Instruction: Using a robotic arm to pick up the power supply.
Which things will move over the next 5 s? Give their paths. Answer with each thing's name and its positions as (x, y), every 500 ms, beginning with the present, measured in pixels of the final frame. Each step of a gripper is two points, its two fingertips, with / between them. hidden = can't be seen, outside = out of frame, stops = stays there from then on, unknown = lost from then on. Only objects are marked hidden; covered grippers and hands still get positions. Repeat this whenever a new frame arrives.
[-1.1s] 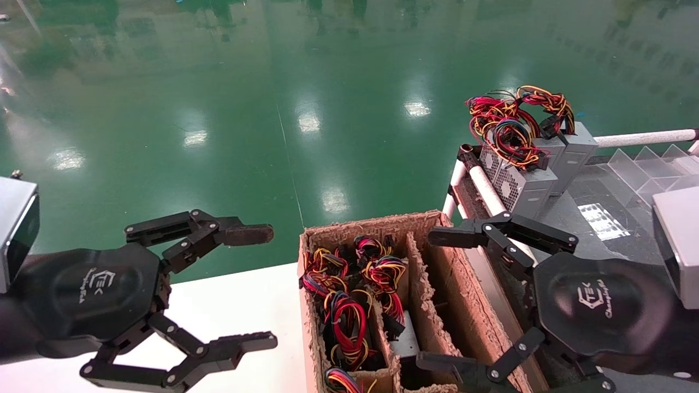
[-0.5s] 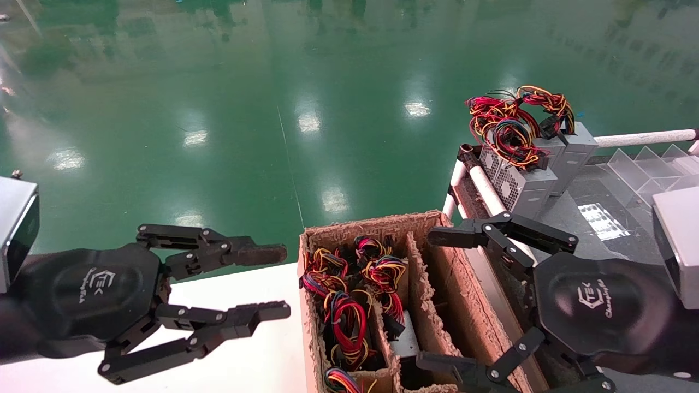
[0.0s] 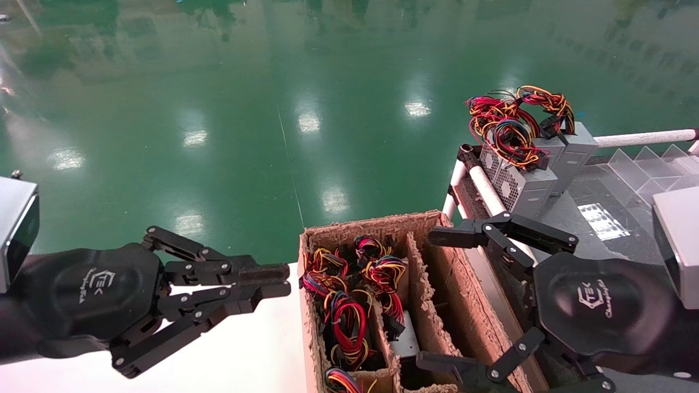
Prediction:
grey power supply with coloured cables: (345, 384) (345, 384) (345, 384) (345, 384) (345, 384) (345, 384) (344, 385) (355, 372) (387, 338) (419, 304) (475, 272)
robot's left gripper: (289, 294)/(289, 270) (290, 285)/(290, 278) (289, 295)/(289, 268) (281, 322)/(282, 248) (268, 345)/(271, 233) (265, 350)/(268, 230) stops
robot's right gripper: (421, 358)/(427, 259) (421, 358)/(427, 259) (422, 354)/(429, 264) outside/(402, 327) outside/(372, 372) outside/(356, 383) outside outside (355, 359)/(356, 354) (407, 273)/(408, 268) (499, 188)/(500, 183)

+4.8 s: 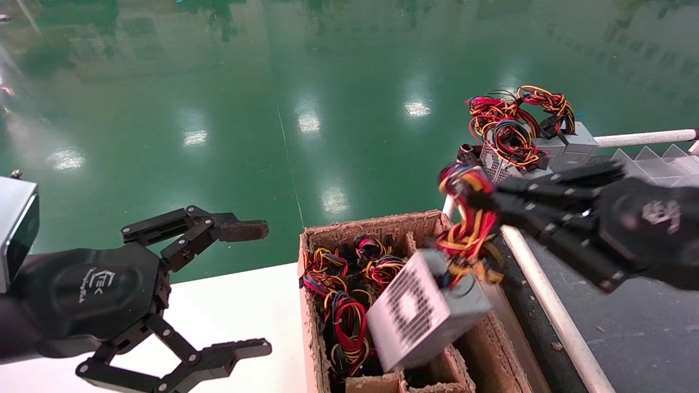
grey power supply with coloured cables: (438, 284) (530, 254) (623, 223) (616, 215) (594, 193) (582, 181) (572, 173) (563, 175) (560, 179) stops
robot's right gripper: (462, 217)/(463, 212) (567, 156)/(569, 151) (664, 132)/(667, 128) (652, 136)/(655, 133) (620, 118)/(623, 115) (618, 117)/(621, 114) (593, 108)/(596, 105) (555, 113)/(557, 111) (551, 122)/(557, 115) (559, 98)/(578, 78) (537, 100)/(570, 66)

